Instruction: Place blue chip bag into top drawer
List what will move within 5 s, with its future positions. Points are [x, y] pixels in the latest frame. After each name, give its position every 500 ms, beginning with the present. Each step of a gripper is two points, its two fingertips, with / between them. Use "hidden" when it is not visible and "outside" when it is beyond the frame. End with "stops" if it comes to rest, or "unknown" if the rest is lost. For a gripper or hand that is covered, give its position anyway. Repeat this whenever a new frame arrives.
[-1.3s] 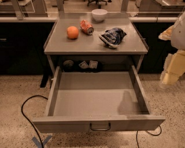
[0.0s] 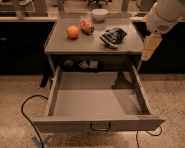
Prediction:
blue chip bag: [113, 38] [113, 38] [113, 38] [113, 38] [113, 38] [113, 38] [113, 38] [112, 38] [110, 38] [109, 34] [108, 33]
robot gripper with yellow fingers: [144, 59]/[142, 20] [139, 56]/[136, 18] [134, 52]/[129, 17] [127, 48]/[121, 15] [120, 47]/[111, 15] [116, 49]/[105, 20] [116, 50]/[106, 27] [112, 47]/[106, 32] [108, 42]/[105, 33] [107, 38]/[106, 30] [105, 37]/[105, 29]

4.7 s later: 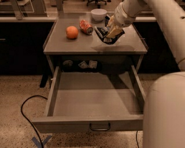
blue chip bag: [109, 32] [107, 38] [102, 54] [102, 57] [102, 60] [101, 75] [101, 89] [99, 89] [95, 87] [94, 89] [94, 92]
robot gripper with yellow fingers: [106, 37]/[106, 29] [103, 43]/[104, 34] [99, 59]/[100, 50] [99, 62]/[100, 53] [99, 65]/[100, 56] [98, 79]/[100, 71] [97, 93]/[99, 86] [96, 93]/[98, 85] [92, 92]/[93, 84] [91, 94]/[93, 87] [93, 97]/[94, 91]

